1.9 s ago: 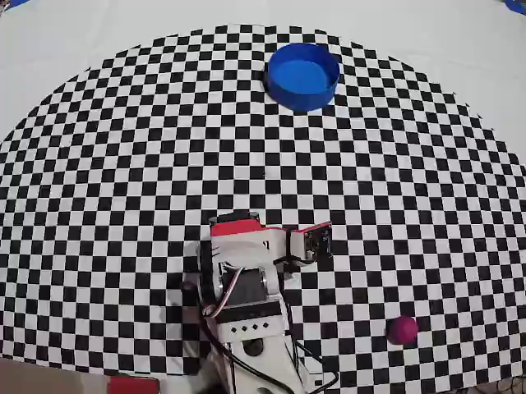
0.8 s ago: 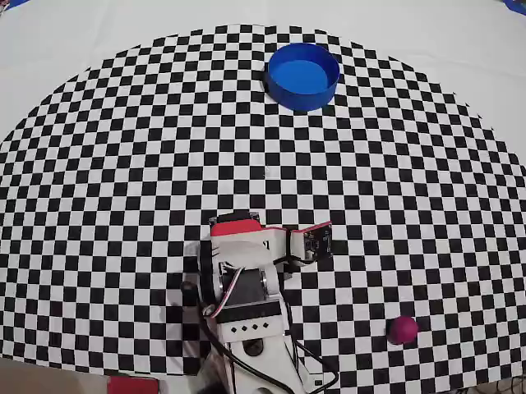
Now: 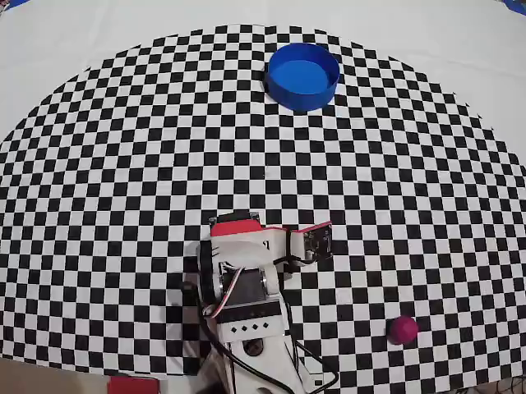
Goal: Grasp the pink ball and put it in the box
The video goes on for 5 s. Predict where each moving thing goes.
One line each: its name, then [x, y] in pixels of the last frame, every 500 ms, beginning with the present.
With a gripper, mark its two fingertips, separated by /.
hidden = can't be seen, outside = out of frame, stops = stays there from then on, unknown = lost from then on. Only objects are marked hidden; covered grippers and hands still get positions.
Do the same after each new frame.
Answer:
gripper: [238, 198]/[238, 198] [238, 198]/[238, 198] [238, 198]/[238, 198] [241, 196]/[241, 196] [244, 147]/[244, 147] [252, 104]/[251, 104] [260, 106]/[260, 106] [271, 105]/[270, 105] [274, 103]/[240, 103] [293, 108]/[250, 105] [352, 120]/[311, 107]

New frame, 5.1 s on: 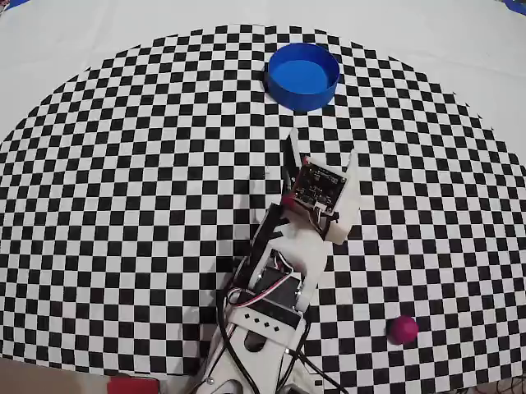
gripper: [364, 125]/[324, 110] [409, 145]/[372, 122] [437, 168]/[403, 140] [464, 197]/[435, 164] [486, 231]/[464, 194] [498, 259]/[481, 220] [504, 278]/[490, 237] [508, 293]/[497, 251] [509, 299]/[499, 257] [505, 302]/[496, 262] [497, 307]/[489, 268]

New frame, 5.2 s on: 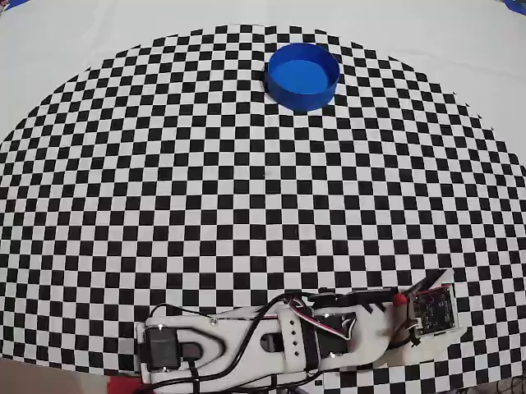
gripper: [495, 310]/[487, 271] [490, 313]/[482, 276] [486, 319]/[479, 282] [482, 325]/[476, 288] [478, 327]/[473, 291] [472, 330]/[466, 295] [465, 333]/[459, 298] [461, 334]/[455, 299] [455, 336]/[449, 301] [452, 337]/[446, 303] [448, 338]/[443, 304]

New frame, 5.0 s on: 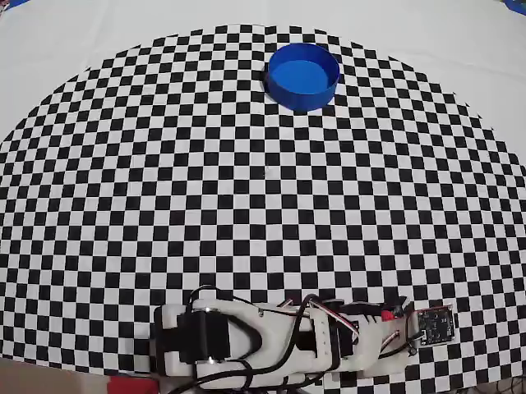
gripper: [448, 338]/[443, 304] [444, 339]/[439, 305] [444, 339]/[438, 305] [447, 338]/[442, 304] [449, 338]/[443, 303] [447, 338]/[441, 304] [443, 338]/[438, 305] [442, 339]/[437, 305] [443, 339]/[441, 324] [446, 338]/[444, 323] [459, 334]/[457, 319]

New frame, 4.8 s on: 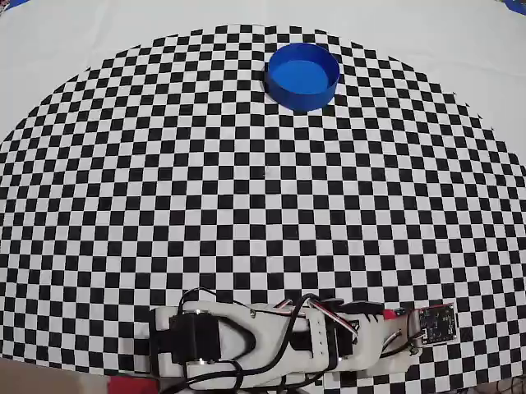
gripper: [454, 336]/[451, 321] [463, 333]/[461, 318] [471, 331]/[468, 314] [476, 329]/[474, 312] [500, 319]/[497, 302] [521, 292]/[517, 274] outside outside/[523, 226] [505, 192]/[494, 177] [479, 156]/[466, 143] [433, 115]/[417, 105]

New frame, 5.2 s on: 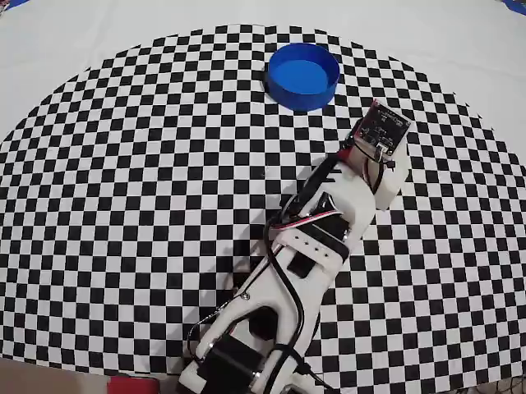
gripper: [414, 105]/[398, 96] [371, 85]/[353, 79] [333, 76]/[315, 73] [322, 70]/[304, 67] [325, 60]/[308, 57] [327, 54]/[310, 51] [326, 44]/[309, 42] [323, 37]/[307, 35] [324, 32]/[308, 30] stops

